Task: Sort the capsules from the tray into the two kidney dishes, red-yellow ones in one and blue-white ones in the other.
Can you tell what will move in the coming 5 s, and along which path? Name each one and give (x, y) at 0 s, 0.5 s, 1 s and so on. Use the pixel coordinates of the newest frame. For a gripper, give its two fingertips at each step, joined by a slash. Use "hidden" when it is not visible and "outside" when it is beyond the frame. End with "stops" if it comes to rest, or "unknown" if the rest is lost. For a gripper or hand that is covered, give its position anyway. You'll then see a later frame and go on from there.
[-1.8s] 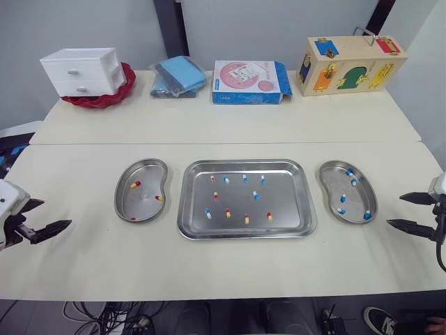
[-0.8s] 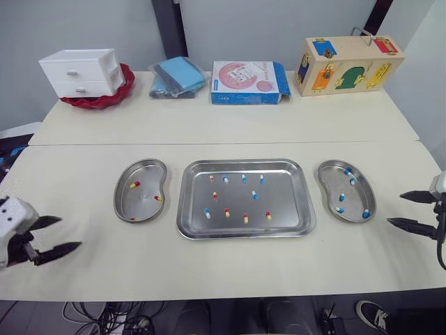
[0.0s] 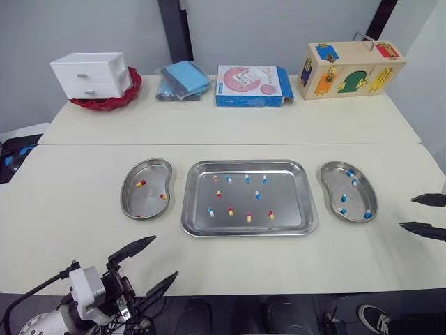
blue-white capsule: (211, 212) (210, 212) (210, 211) hidden hidden (222, 202) (291, 195) (351, 190) (362, 197) (363, 207) (364, 217)
left gripper: (157, 236)/(178, 271) (155, 232)/(179, 263) (154, 229)/(179, 258) (152, 232)/(177, 261) (150, 235)/(176, 262) (156, 235)/(180, 266) (175, 240)/(193, 279) (192, 239)/(206, 285) (194, 235)/(208, 282) (190, 234)/(206, 277) (186, 232)/(203, 273)
right gripper: (410, 200)/(399, 224) (306, 175)/(296, 205) (223, 189)/(214, 213) (206, 206)/(200, 221) (204, 210)/(202, 219) (214, 204)/(213, 210) (291, 192)/(290, 197) (352, 188)/(350, 193) (364, 188)/(360, 197) (368, 188)/(360, 203) (373, 188)/(360, 208)

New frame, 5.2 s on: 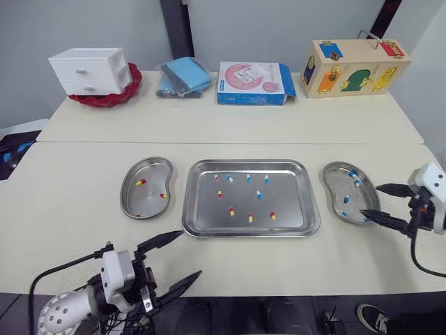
left gripper: (185, 231)/(202, 271) (125, 229)/(145, 260) (65, 227)/(88, 250) (143, 192)/(152, 225) (198, 182)/(201, 212) (217, 185)/(218, 214) (223, 190)/(223, 208) (224, 188)/(225, 208) (225, 189)/(226, 206) (225, 193)/(227, 200) (218, 194)/(220, 203)
right gripper: (375, 188)/(360, 211) (382, 214)/(371, 241) (388, 239)/(383, 271) (344, 245)/(338, 281) (325, 237)/(313, 271) (322, 232)/(307, 265) (322, 231)/(306, 263) (323, 233)/(307, 265) (323, 233)/(307, 264) (324, 231)/(306, 262) (320, 232)/(304, 265)

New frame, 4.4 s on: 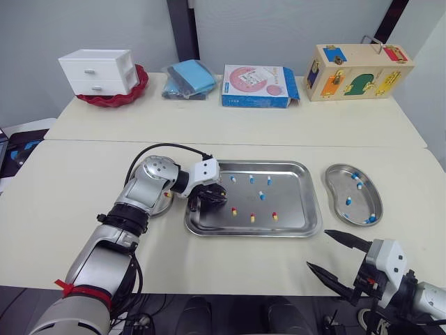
red-yellow capsule: (223, 195) (220, 198) (195, 193) (150, 189) (147, 188) stops
left gripper: (226, 192)/(227, 200) (223, 195)/(224, 204) (199, 190)/(200, 198) (151, 186)/(155, 193) (148, 186)/(153, 194) (146, 181)/(157, 199) (136, 181)/(152, 204) (115, 188)/(133, 210) (93, 195)/(113, 215) (92, 194)/(112, 214) (121, 182)/(137, 204)
right gripper: (324, 231)/(307, 262) (322, 231)/(305, 263) (314, 237)/(301, 274) (305, 228)/(297, 269) (303, 230)/(295, 271) (304, 230)/(294, 271) (313, 230)/(303, 269) (336, 229)/(325, 264) (360, 228)/(347, 260) (367, 228)/(353, 259) (350, 231)/(337, 263)

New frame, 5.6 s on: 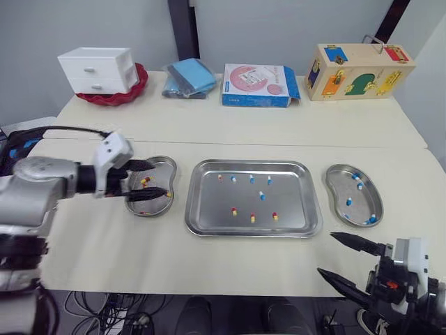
red-yellow capsule: (220, 177) (218, 178) (219, 177) (218, 177) (216, 177) (212, 177) (209, 180) (208, 180) (207, 181) hidden hidden
left gripper: (156, 166)/(168, 192) (208, 165)/(213, 189) (219, 167)/(222, 191) (220, 173)/(223, 190) (216, 170)/(218, 183) (215, 168)/(217, 180) (217, 175)/(219, 189) (213, 173)/(214, 187) (209, 171)/(209, 185) (207, 172)/(207, 184) (207, 174)/(207, 183)
right gripper: (330, 234)/(317, 268) (317, 234)/(300, 267) (314, 230)/(295, 264) (313, 231)/(293, 264) (311, 233)/(291, 265) (310, 228)/(289, 260) (310, 229)/(290, 259) (309, 228)/(288, 258) (307, 227)/(286, 257) stops

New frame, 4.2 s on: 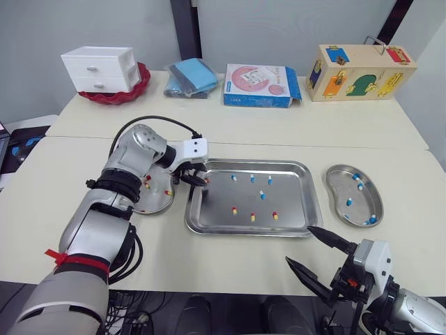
red-yellow capsule: (207, 181) hidden hidden hidden hidden hidden hidden (164, 194) stops
left gripper: (207, 170)/(207, 184) (207, 173)/(207, 184) (207, 175)/(207, 183) (206, 178)/(206, 183) (188, 179)/(189, 184) (170, 180)/(173, 186) (159, 177)/(164, 190) (157, 171)/(166, 195) (148, 165)/(160, 189) (105, 160)/(129, 180) (83, 189)/(111, 204)
right gripper: (307, 227)/(285, 257) (305, 227)/(284, 258) (304, 227)/(282, 258) (302, 228)/(281, 259) (299, 232)/(282, 268) (296, 237)/(283, 278) (295, 239)/(284, 283) (297, 238)/(286, 281) (310, 234)/(299, 273) (350, 223)/(337, 253) (379, 225)/(366, 251)

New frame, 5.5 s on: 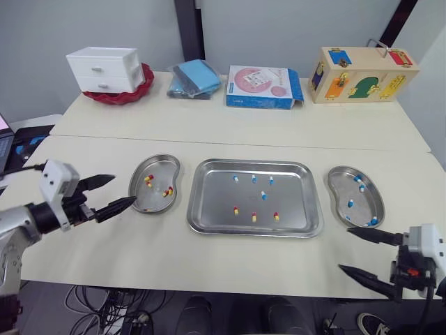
red-yellow capsule: (236, 211) (233, 211) (233, 211) (233, 210) (233, 209) (219, 210) (209, 211) stops
left gripper: (116, 177)/(137, 198) (201, 177)/(201, 208) (231, 187)/(226, 215) (238, 200)/(236, 222) (237, 203)/(235, 213) (237, 206)/(235, 213) (236, 204)/(235, 211) (226, 199)/(226, 213) (208, 199)/(209, 225) (210, 206)/(211, 220) (210, 209)/(210, 215)
right gripper: (346, 230)/(338, 265) (300, 240)/(289, 279) (298, 236)/(281, 271) (299, 232)/(279, 264) (299, 232)/(279, 263) (299, 231)/(278, 263) (298, 231)/(277, 262) (296, 230)/(275, 261) (293, 229)/(273, 260) stops

